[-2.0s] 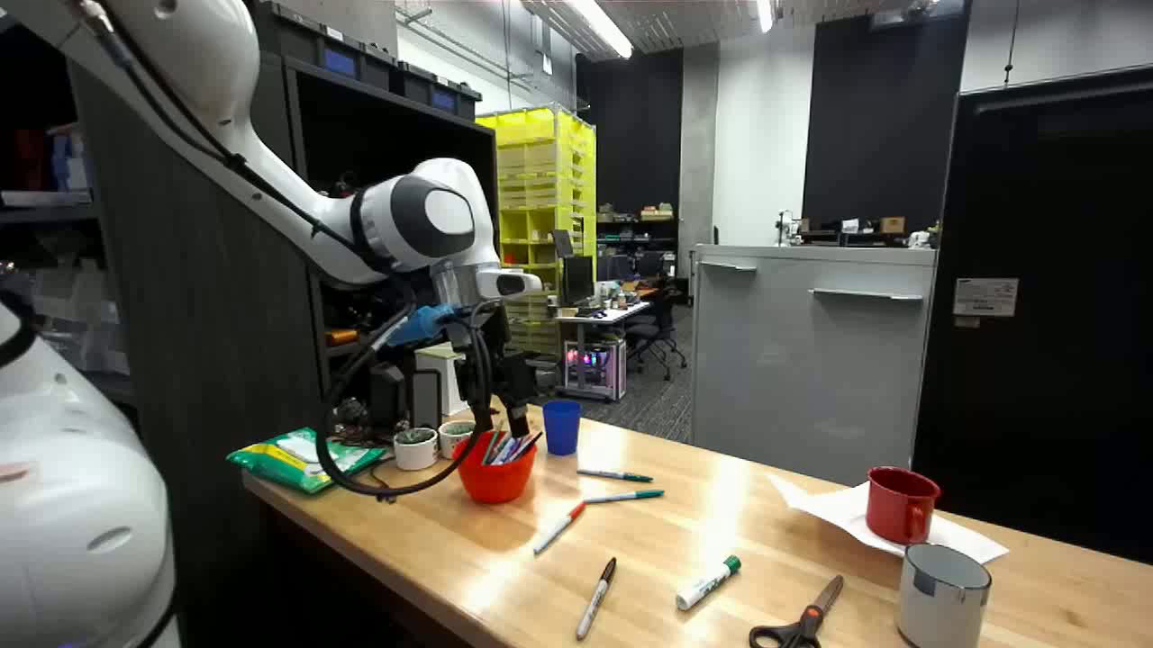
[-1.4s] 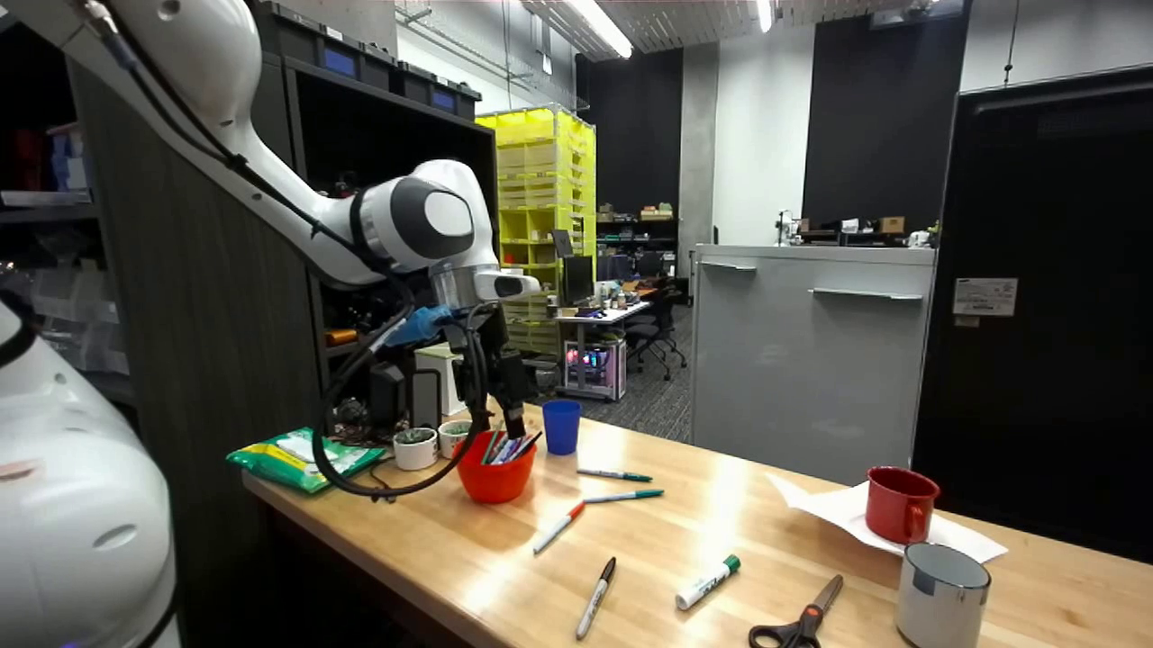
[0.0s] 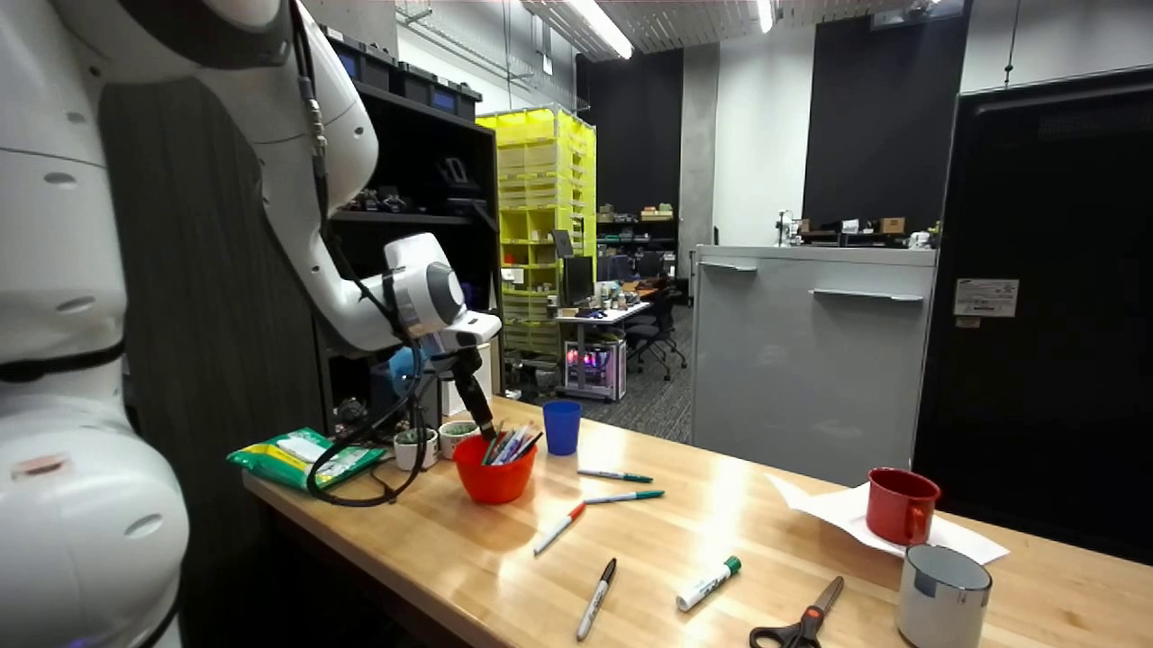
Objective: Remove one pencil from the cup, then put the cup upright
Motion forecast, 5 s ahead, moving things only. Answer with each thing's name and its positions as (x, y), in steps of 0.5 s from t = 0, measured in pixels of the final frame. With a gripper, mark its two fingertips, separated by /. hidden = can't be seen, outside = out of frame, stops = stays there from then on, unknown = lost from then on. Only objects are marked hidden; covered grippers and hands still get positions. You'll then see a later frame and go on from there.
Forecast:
gripper: (493, 437)/(481, 417) (505, 439)/(493, 420) (513, 441)/(501, 421) (516, 440)/(508, 427) (516, 435)/(513, 431) (521, 431)/(518, 426) (523, 412)/(520, 408) (521, 413)/(518, 410) (520, 426)/(512, 414) (515, 440)/(503, 424) (508, 437)/(505, 432)

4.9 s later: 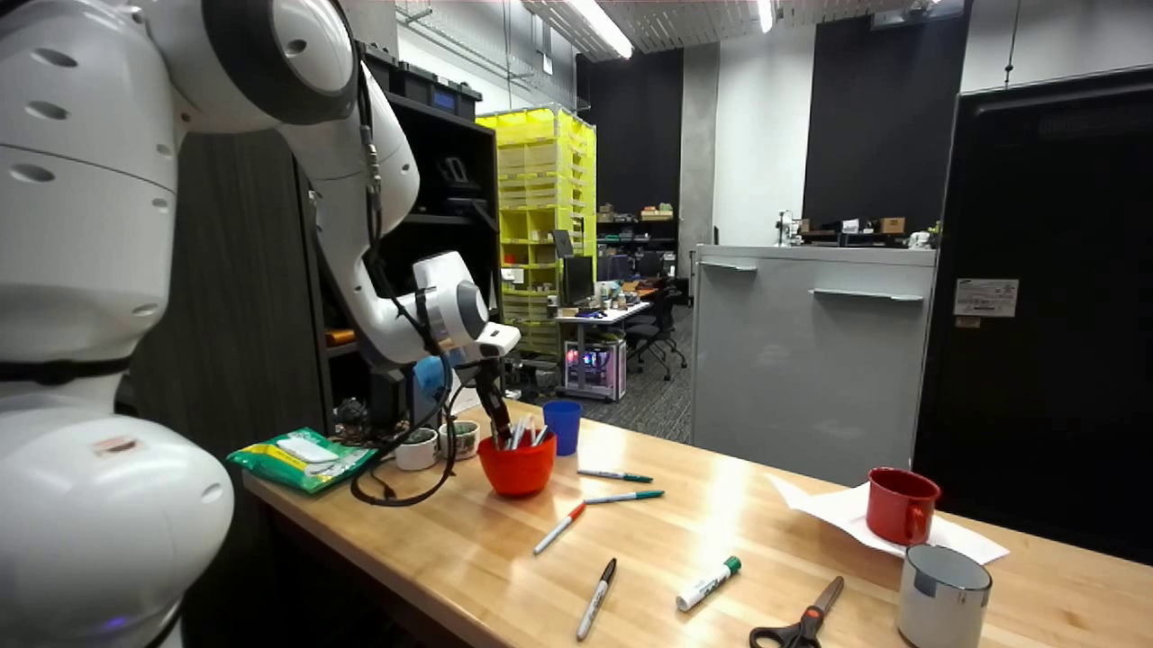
gripper: (509, 437)/(505, 430) (505, 435)/(505, 434) (505, 437)/(500, 429) (499, 431)/(487, 412) (495, 431)/(483, 410) (495, 432)/(481, 412) (494, 438)/(481, 418) (494, 442)/(481, 422) (498, 439)/(485, 419) (510, 443)/(498, 424) (511, 438)/(505, 429)

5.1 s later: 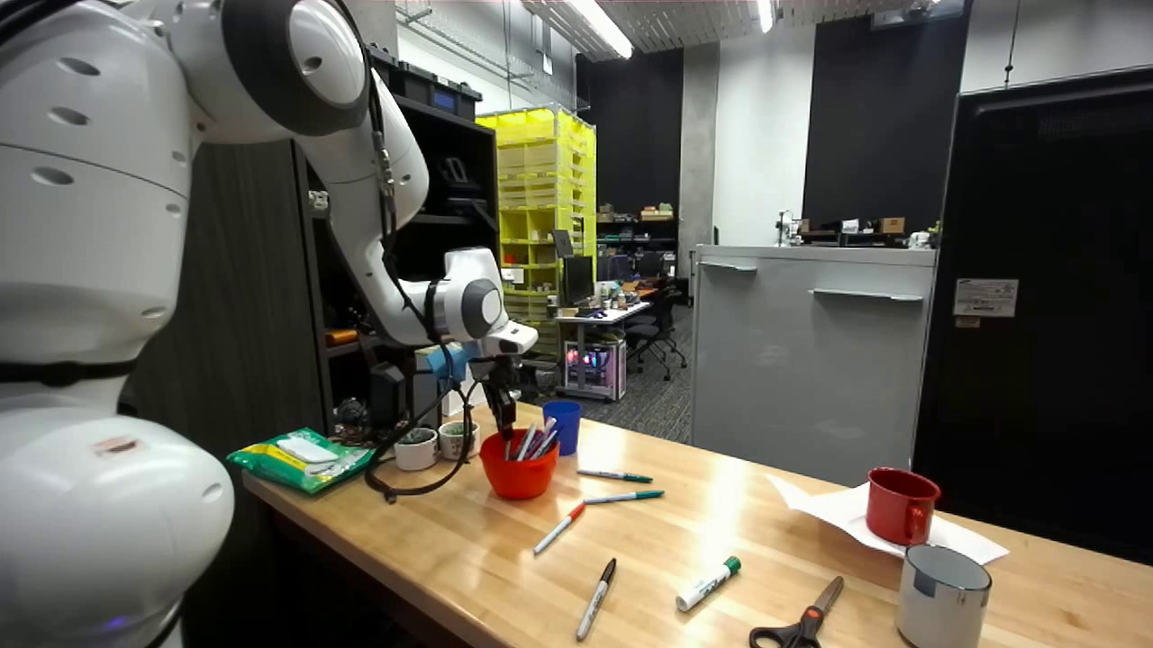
red plastic cup with handle: (519, 464) (513, 464) (513, 464) (513, 464) (514, 465) (515, 466) (518, 466) (522, 466) (502, 460) stops
green pencil: (508, 450) (512, 446) (512, 446) (512, 446) (512, 447) (512, 448) (514, 448) (516, 448) (512, 445) (510, 437) (511, 427)
gripper: (510, 437)/(506, 431) (505, 430)/(505, 429) (513, 425)/(505, 418) (528, 422)/(512, 407) (534, 438)/(518, 422) (534, 444)/(518, 427) (534, 445)/(518, 427) (530, 449)/(522, 439) (520, 449)/(519, 447) (508, 447)/(506, 445) (517, 429)/(515, 427)

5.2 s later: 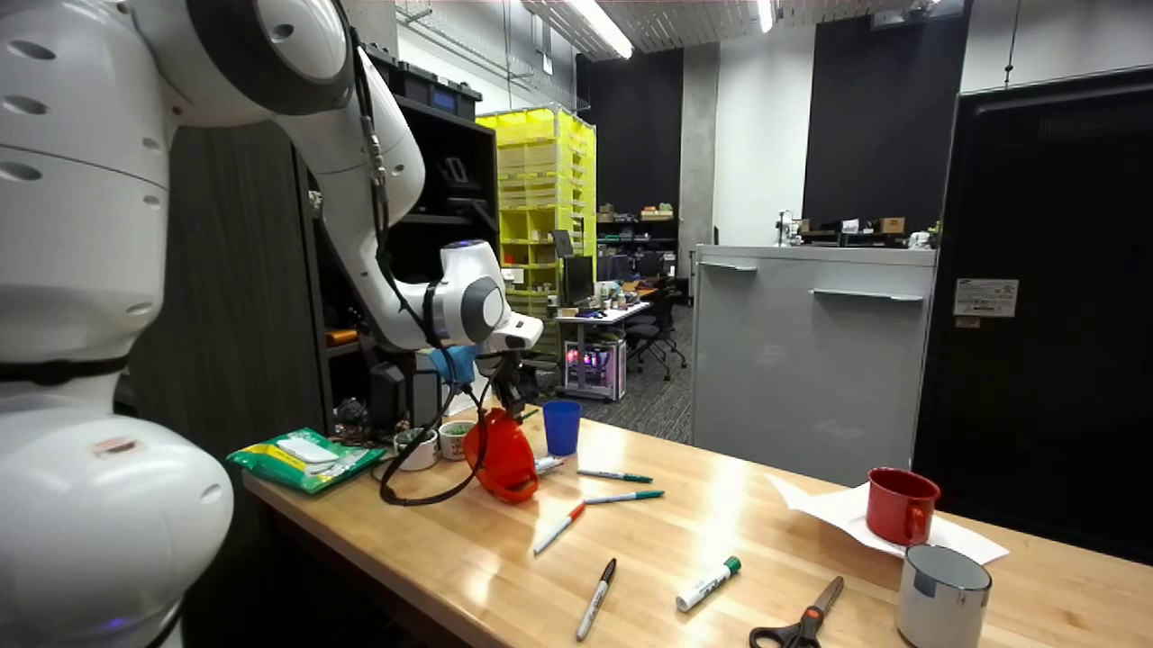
green pencil: (512, 423) (515, 406) (518, 389) (544, 357) (575, 340) (603, 375) (606, 416) (588, 479) (572, 534) (569, 539) (566, 544)
gripper: (519, 423)/(517, 421) (523, 408)/(521, 406) (537, 380)/(535, 378) (554, 345)/(551, 343) (593, 335)/(591, 334) (625, 361)/(623, 361) (624, 397)/(623, 397) (628, 482)/(626, 481) (592, 519)/(590, 517) (583, 514)/(575, 507) (583, 475)/(566, 462)

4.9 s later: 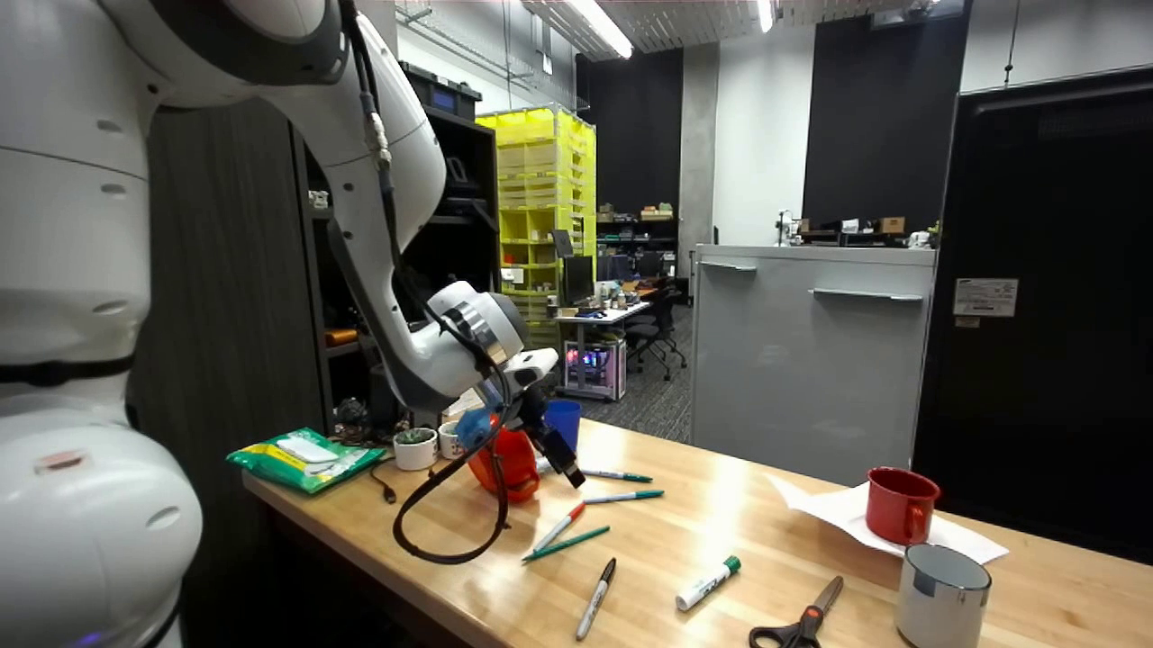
bunch of gray markers: (531, 470) (531, 470) (531, 470) (531, 470) (531, 470) (531, 470) (531, 470) (531, 468) (529, 464) (527, 460) (536, 442)
gripper: (582, 483)/(566, 471) (576, 439)/(561, 426) (512, 407)/(512, 397) (506, 401)/(508, 390) (502, 402)/(506, 391) (458, 408)/(477, 396) (452, 400)/(475, 386) (491, 402)/(511, 387) (510, 419)/(530, 405) (508, 436)/(526, 425) (510, 438)/(517, 435)

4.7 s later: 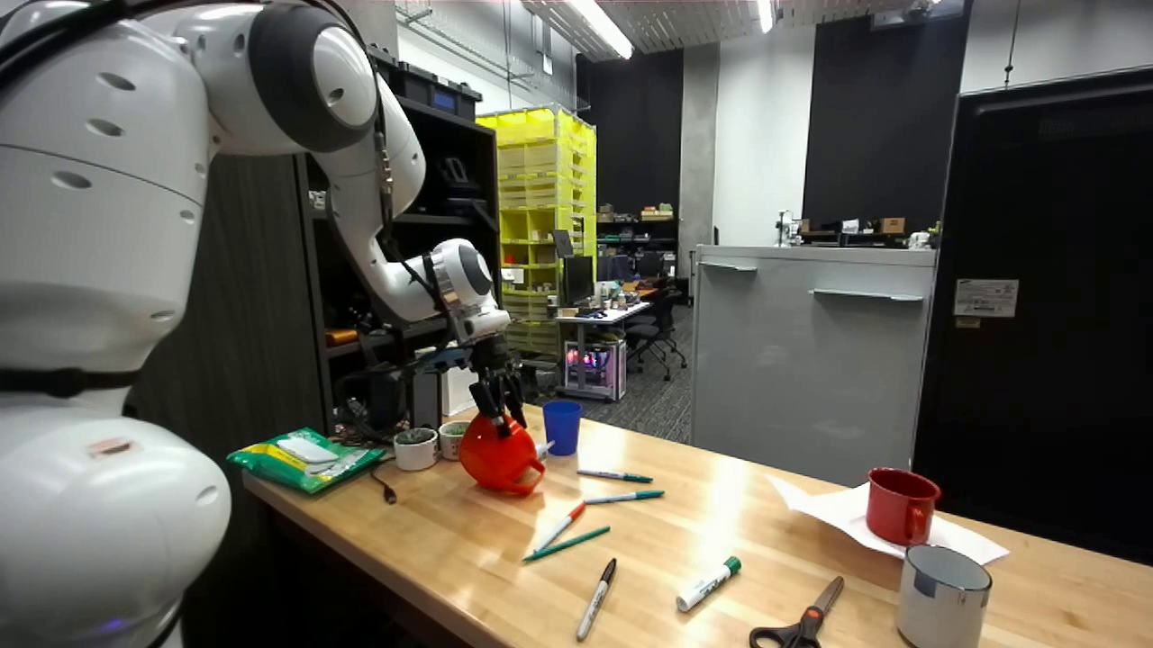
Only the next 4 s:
red plastic cup with handle: (501, 454) (515, 451) (533, 457) stops
bunch of gray markers: (526, 459) (540, 437) (539, 452) stops
gripper: (509, 436)/(524, 429) (509, 440)/(512, 439) (500, 458)/(500, 458) (487, 457)/(496, 453) (485, 416)/(498, 405) (472, 399)/(472, 388) (483, 398)/(478, 388) (524, 404)/(500, 401) (610, 395)/(566, 400)

